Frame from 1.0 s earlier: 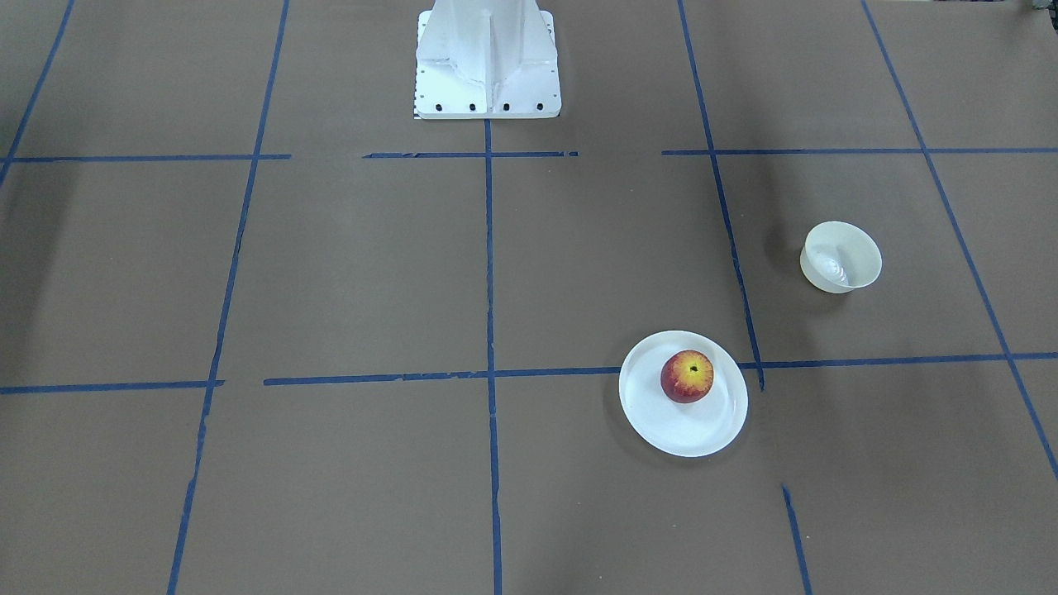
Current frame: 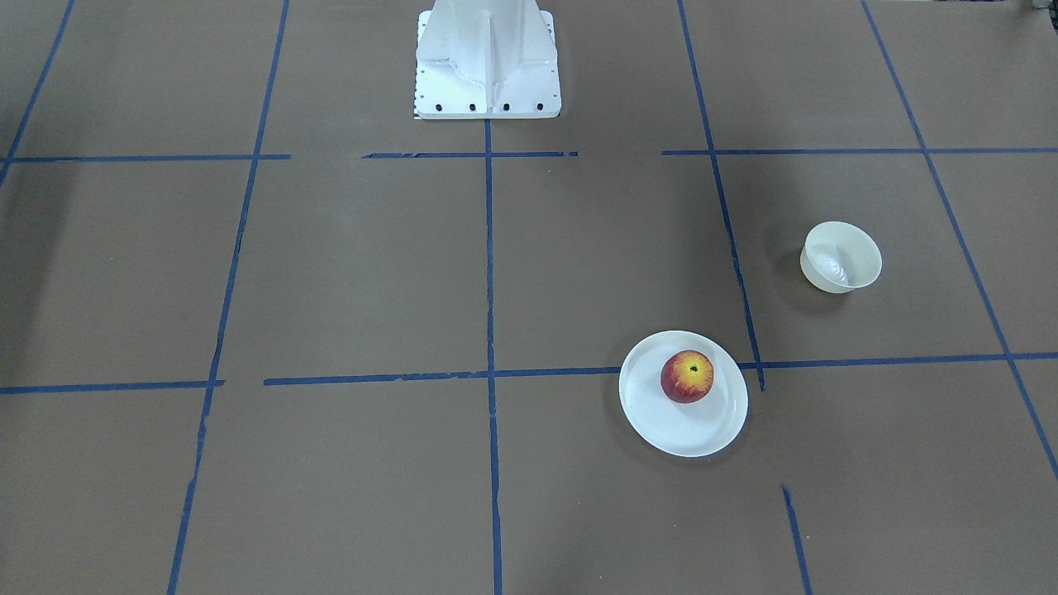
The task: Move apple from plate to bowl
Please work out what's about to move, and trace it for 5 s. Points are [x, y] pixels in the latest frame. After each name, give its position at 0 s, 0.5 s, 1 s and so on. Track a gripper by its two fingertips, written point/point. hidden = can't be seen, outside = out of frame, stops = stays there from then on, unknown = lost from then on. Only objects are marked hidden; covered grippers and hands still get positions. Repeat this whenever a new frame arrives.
red-yellow apple: [688, 377] [688, 377] [688, 377] [688, 377] [688, 377] [688, 377] [697, 374] [728, 364] [772, 336] [834, 279] [880, 236]
robot's left gripper: outside [998, 260]/[929, 254] [817, 304]/[752, 308] [763, 357]/[700, 365] [728, 375]/[668, 383] [715, 377]/[657, 384] [705, 374]/[651, 380] [724, 385]/[679, 390] [792, 317]/[744, 319] [872, 240]/[829, 240] [888, 241]/[847, 244]

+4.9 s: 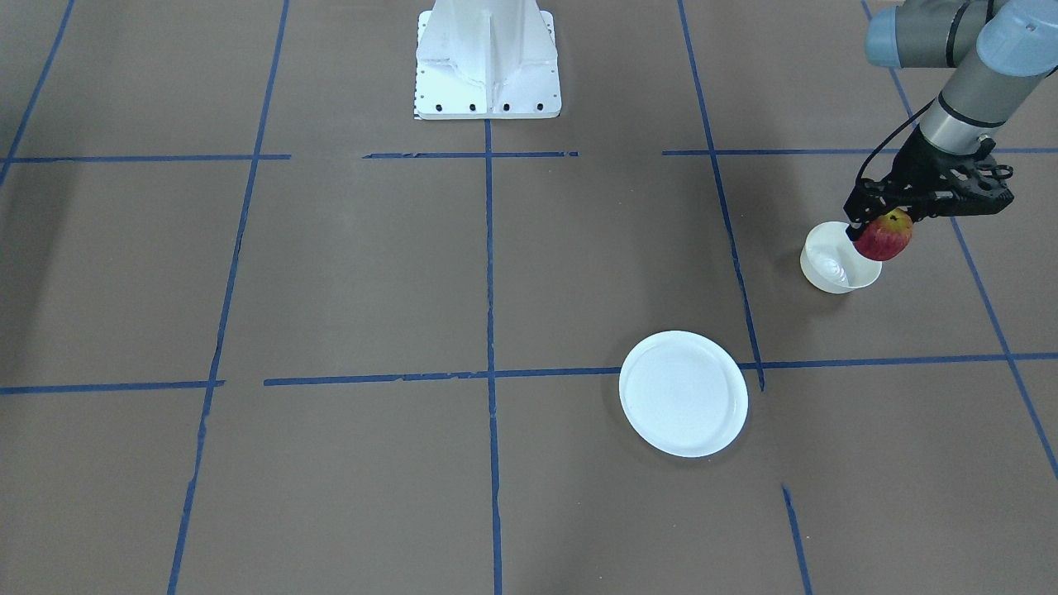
red-yellow apple: [883, 235] [872, 240] [861, 246] [848, 255] [838, 264] stops
robot's left gripper: [893, 238]/[852, 240] [869, 247]/[830, 249] [865, 252]/[826, 254] [866, 251]/[823, 253] [868, 244]/[815, 244] [958, 260]/[889, 252] outside/[1048, 256] outside outside outside outside

